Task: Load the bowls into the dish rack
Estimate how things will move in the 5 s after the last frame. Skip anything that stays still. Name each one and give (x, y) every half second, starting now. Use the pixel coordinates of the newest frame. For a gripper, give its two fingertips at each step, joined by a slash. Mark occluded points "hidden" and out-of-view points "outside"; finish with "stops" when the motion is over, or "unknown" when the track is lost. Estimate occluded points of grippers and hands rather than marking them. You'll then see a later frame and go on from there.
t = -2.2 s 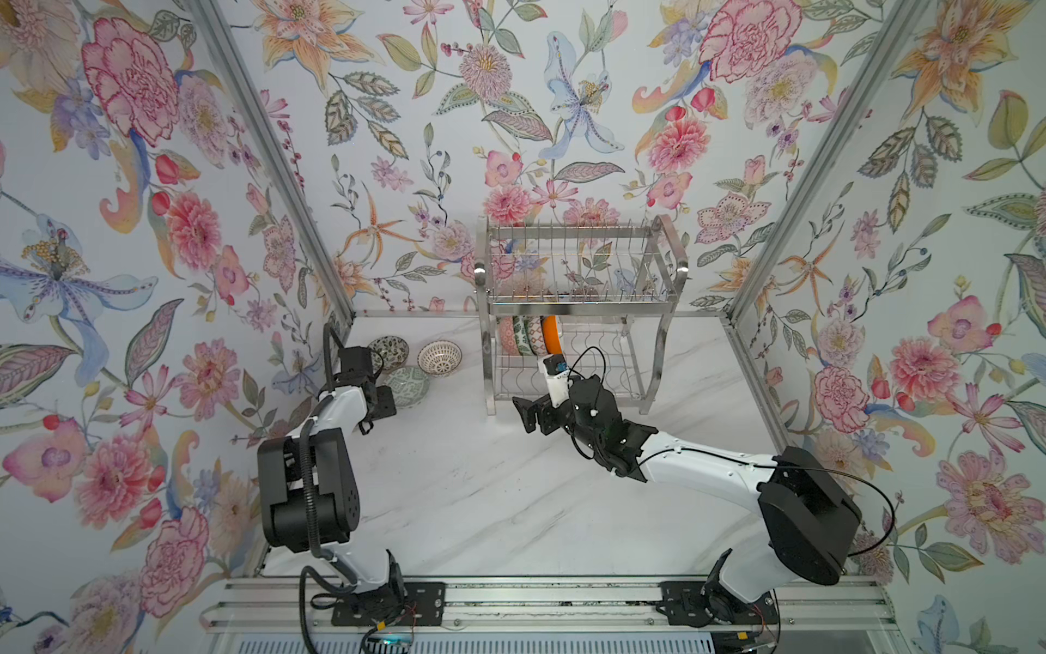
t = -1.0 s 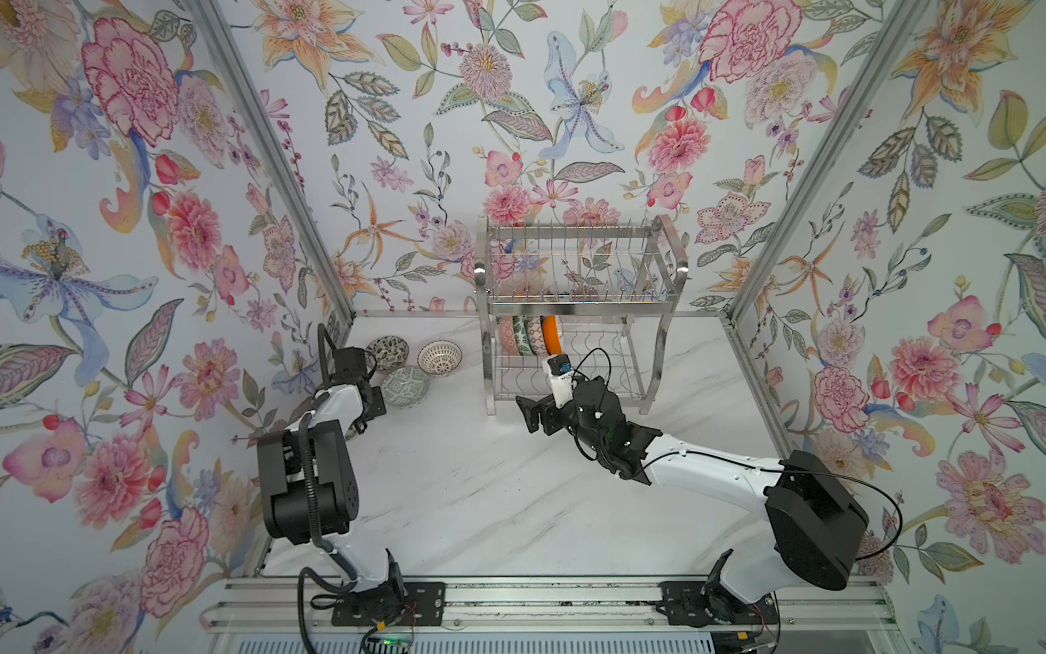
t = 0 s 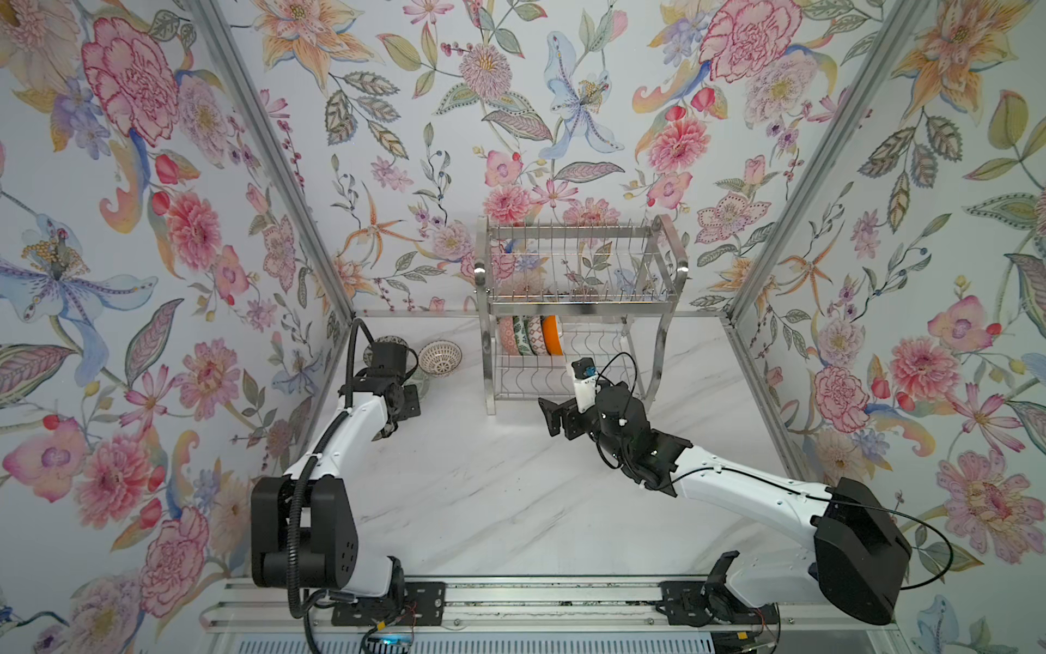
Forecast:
pink bowl with black-and-white floral interior: (381, 422) hidden hidden hidden hidden hidden (536, 428) (536, 428) (536, 428) hidden hidden
left gripper: (400, 422)/(395, 419) (459, 444)/(455, 440) (519, 458)/(517, 454) (549, 454)/(548, 449) (559, 450)/(556, 444) (565, 449)/(562, 438) (549, 439)/(554, 414) (484, 432)/(482, 402) (470, 450)/(467, 423) (464, 457)/(463, 432) (464, 458)/(465, 435)
right gripper: (539, 399)/(551, 435) (562, 399)/(574, 437) (576, 414)/(592, 451) (597, 419)/(611, 456) (611, 414)/(622, 450) (616, 413)/(628, 450) (609, 415)/(621, 451) (562, 427)/(572, 456) (509, 434)/(518, 462) (492, 438)/(502, 465) (496, 438)/(506, 463)

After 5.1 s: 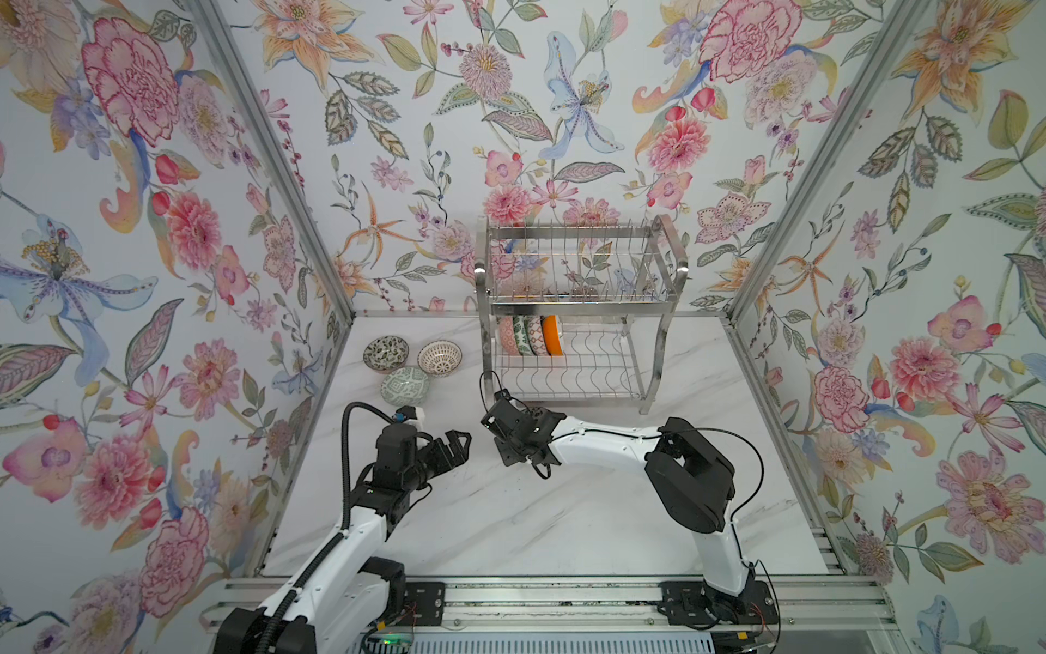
pink bowl with black-and-white floral interior: hidden hidden hidden (562, 395) (592, 369) (594, 362) (592, 358) (586, 348) (579, 342) (573, 338) (571, 336)
left gripper: (464, 458)/(466, 435) (466, 456)/(470, 432) (467, 455)/(474, 430) (498, 452)/(507, 426) (532, 443)/(541, 414) (546, 436)/(556, 407) (556, 428)/(567, 401) (564, 414)/(575, 384) (564, 412)/(577, 383) (558, 408)/(571, 379) (557, 407)/(570, 377)
right gripper: (497, 438)/(507, 463) (503, 433)/(512, 458) (508, 428)/(517, 453) (545, 401)/(552, 420) (576, 373)/(584, 387) (578, 365)/(586, 377) (575, 361)/(583, 371) (572, 346)/(580, 356) (569, 335)/(575, 345) (566, 330)/(573, 340) (565, 327)/(571, 337)

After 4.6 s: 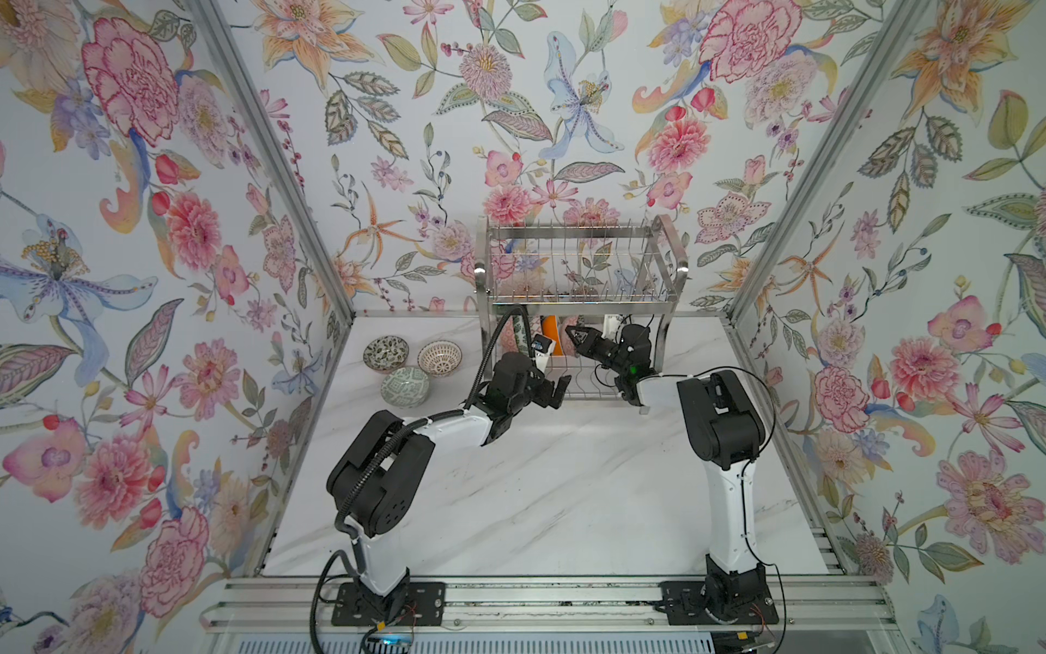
left gripper: (557, 407)/(570, 378) (557, 407)/(570, 377) (556, 407)/(569, 377) (556, 407)/(569, 376) (556, 407)/(569, 376) (556, 407)/(569, 376) (553, 409)/(566, 378) (549, 412)/(561, 381) (534, 425)/(544, 391) (515, 432)/(520, 396) (479, 421)/(478, 389)
right gripper: (565, 329)/(572, 338) (564, 326)/(571, 337) (563, 324)/(570, 335) (562, 322)/(569, 334) (561, 324)/(570, 336) (562, 327)/(573, 343) (565, 329)/(578, 349) (570, 330)/(582, 353) (574, 335)/(587, 361) (559, 355)/(575, 381) (540, 378)/(558, 405)

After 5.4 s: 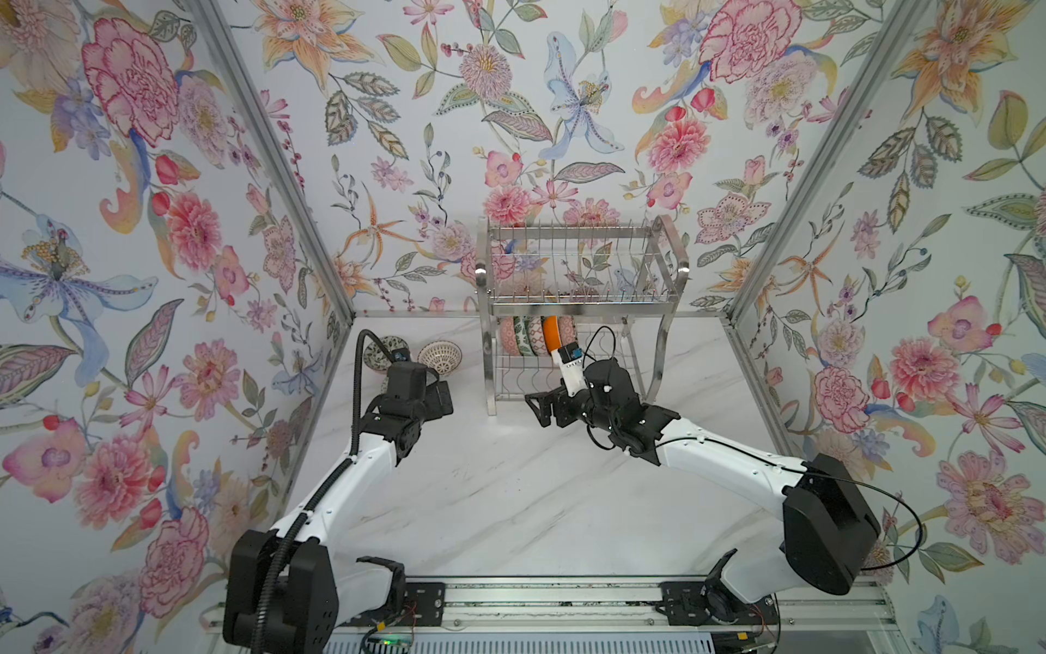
left gripper: (449, 412)/(445, 384) (441, 394)/(436, 368) (438, 391)/(433, 371) (430, 394)/(423, 383) (427, 392)/(423, 387) (429, 408)/(426, 403) (461, 432)/(459, 427) (509, 441)/(508, 437) (550, 442)/(550, 437) (558, 444)/(558, 437) (558, 442)/(561, 425)
right gripper: (525, 397)/(544, 425) (489, 409)/(510, 438) (485, 409)/(507, 438) (487, 401)/(507, 430) (485, 399)/(505, 428) (492, 399)/(510, 429) (528, 400)/(544, 433) (568, 401)/(581, 434) (596, 399)/(607, 432) stops

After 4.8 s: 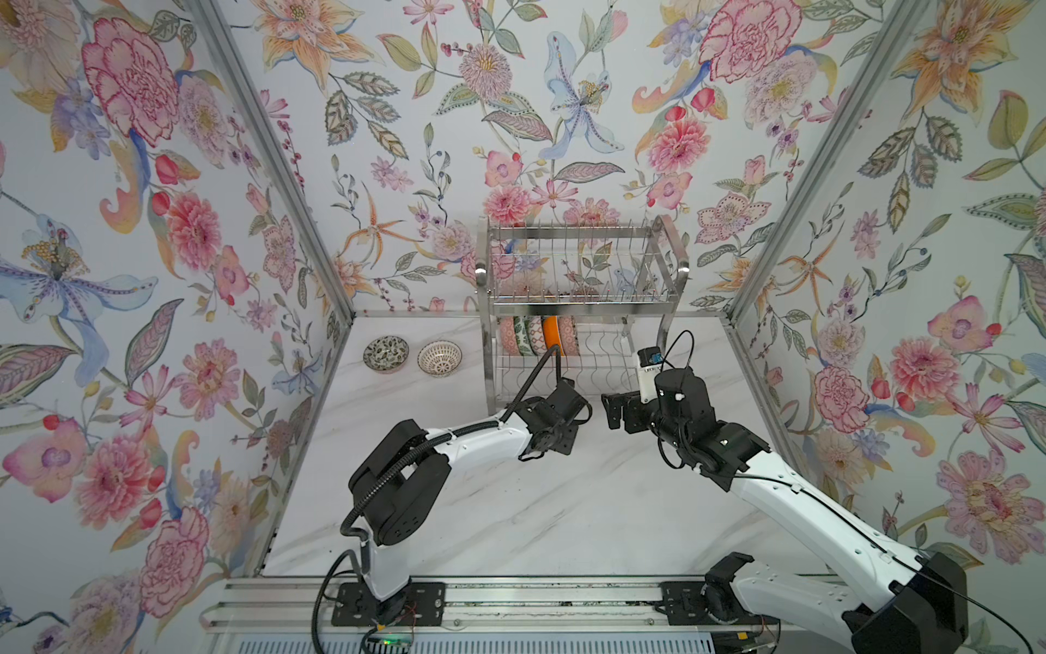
pale green patterned bowl: hidden (536, 428) (536, 428) (536, 428) hidden hidden hidden hidden hidden (565, 396) (590, 385)
left gripper: (559, 446)/(559, 435) (557, 437)/(564, 410) (500, 437)/(501, 409) (477, 448)/(482, 425) (474, 450)/(479, 427) (474, 451)/(481, 428) (474, 451)/(481, 428) (474, 451)/(481, 428) (475, 450)/(483, 426) (492, 447)/(502, 420) (521, 440)/(531, 410)
right gripper: (601, 396)/(613, 428) (598, 396)/(610, 428) (549, 414)/(559, 444) (507, 430)/(517, 459) (500, 435)/(510, 463) (500, 435)/(510, 461) (501, 436)/(510, 456) (502, 432)/(510, 450) (512, 422)/(520, 442) (534, 409)/(541, 426) (571, 387)/(578, 401)

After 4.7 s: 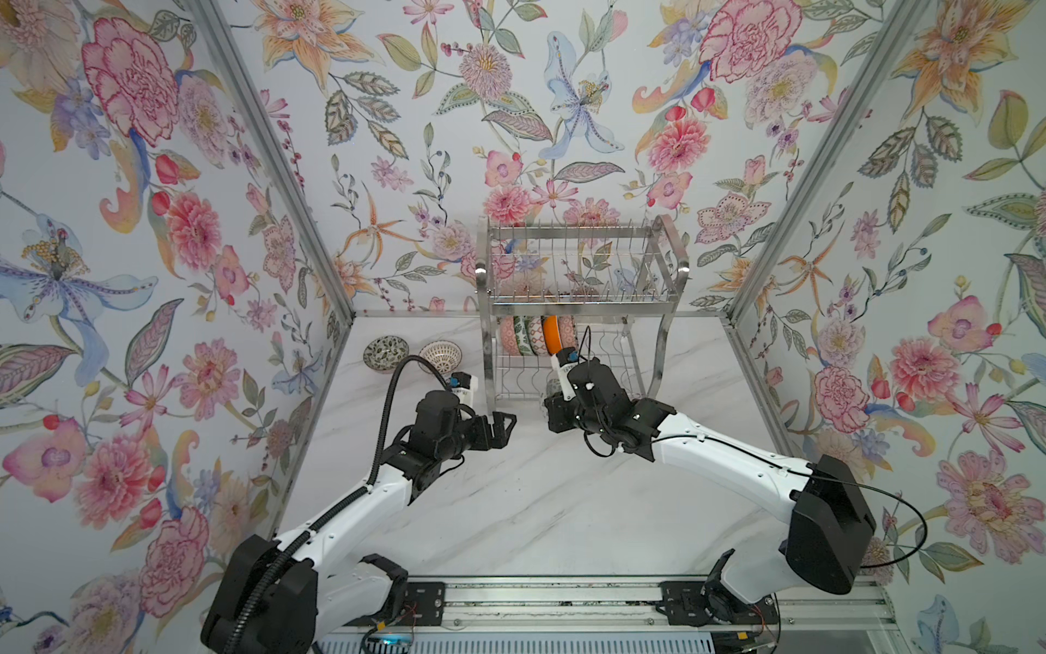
pale green patterned bowl: (565, 396) (606, 378) (612, 367) (606, 361) (601, 354) (597, 347) (593, 342) (589, 337) stops
left gripper: (503, 445)/(515, 417) (532, 437)/(542, 406) (546, 426)/(558, 395) (554, 419)/(566, 388) (558, 413)/(570, 382) stops
right gripper: (546, 402)/(552, 419) (588, 376)/(595, 390) (597, 360)/(603, 373) (595, 354)/(601, 366) (592, 347)/(599, 359) (590, 339)/(597, 350) (588, 332)/(595, 343) (587, 326)/(594, 338) stops

